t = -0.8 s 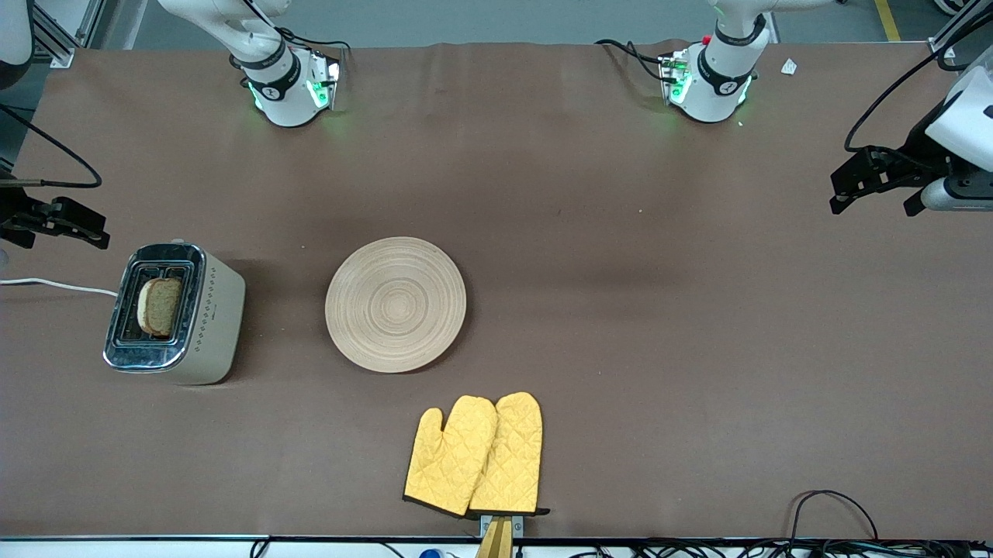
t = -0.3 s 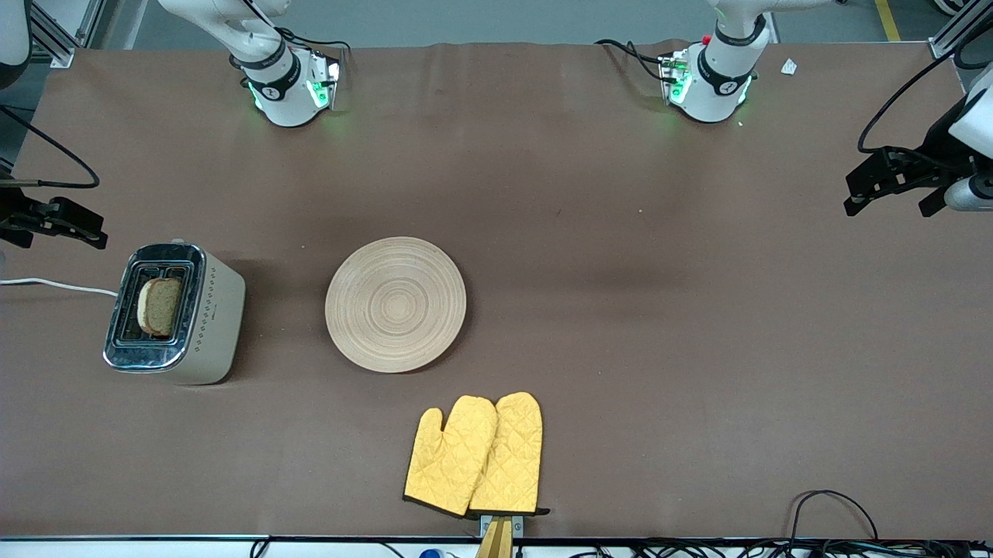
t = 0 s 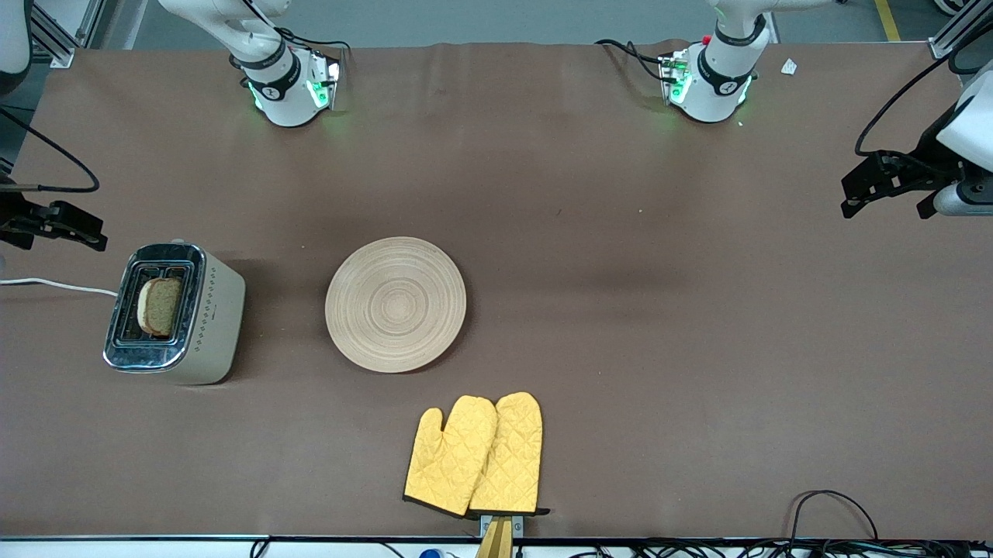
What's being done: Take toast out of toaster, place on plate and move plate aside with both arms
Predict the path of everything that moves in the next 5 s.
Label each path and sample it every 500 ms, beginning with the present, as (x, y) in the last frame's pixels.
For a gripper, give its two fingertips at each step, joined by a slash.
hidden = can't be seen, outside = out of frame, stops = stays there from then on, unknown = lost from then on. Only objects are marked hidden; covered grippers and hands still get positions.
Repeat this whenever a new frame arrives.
slice of toast: (158, 305) (158, 305) (158, 305) (158, 304) (179, 301) (243, 297) (364, 290) (377, 295) (359, 297) stops
robot's left gripper: (850, 208)/(920, 209) (851, 209)/(921, 209) (851, 209)/(921, 209) (851, 209)/(921, 209) (851, 209)/(921, 209) (851, 209)/(921, 209) (851, 209)/(921, 209) (851, 209)/(921, 209) (782, 220)/(837, 224) (617, 286)/(653, 285) (480, 305)/(509, 302)
robot's right gripper: (34, 245)/(101, 246) (81, 305)/(137, 304) (114, 316)/(164, 313) (142, 315)/(159, 313) (140, 303)/(146, 302) (184, 297)/(191, 295) (355, 299)/(360, 298) (370, 306)/(375, 306) (324, 304)/(342, 302) (219, 277)/(269, 273) (60, 251)/(128, 249)

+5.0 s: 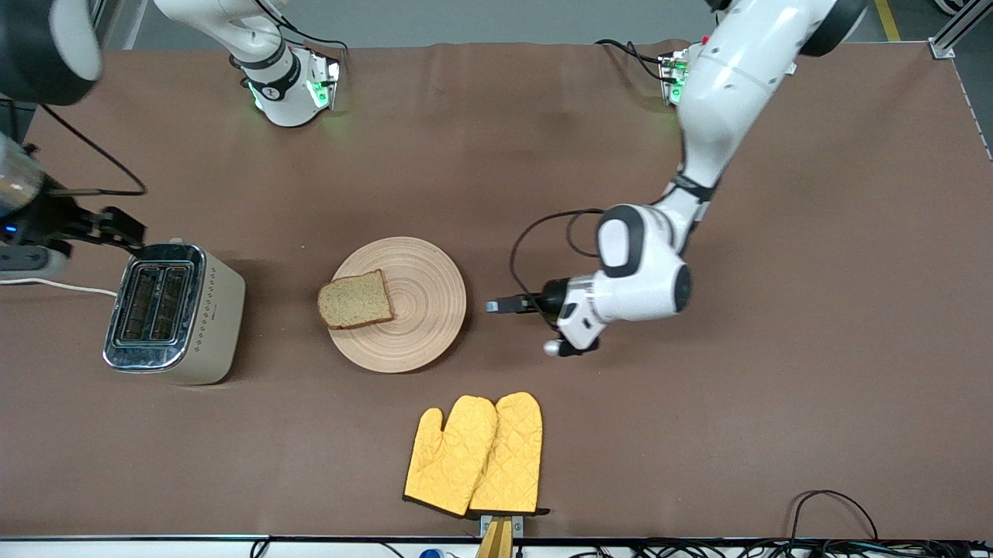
slice of toast: (355, 299) (355, 299) (366, 308) (379, 318) (411, 325) (527, 314) (643, 304) (672, 301) stops
round wooden plate: (396, 304) (396, 304) (407, 313) (422, 324) (456, 332) (570, 323) (684, 314) (711, 311) stops
robot's left gripper: (487, 305)/(517, 302) (436, 298)/(465, 297) (437, 298)/(461, 299) (446, 303)/(450, 304) (519, 343)/(521, 344) (693, 341)/(694, 342) (781, 325)/(781, 326) (775, 323)/(776, 328) (806, 340)/(838, 362) (808, 261)/(872, 269) (808, 207)/(875, 213)
robot's right gripper: (70, 253)/(137, 251) (23, 244)/(90, 244) (52, 247)/(116, 244) (57, 243)/(120, 241) stops

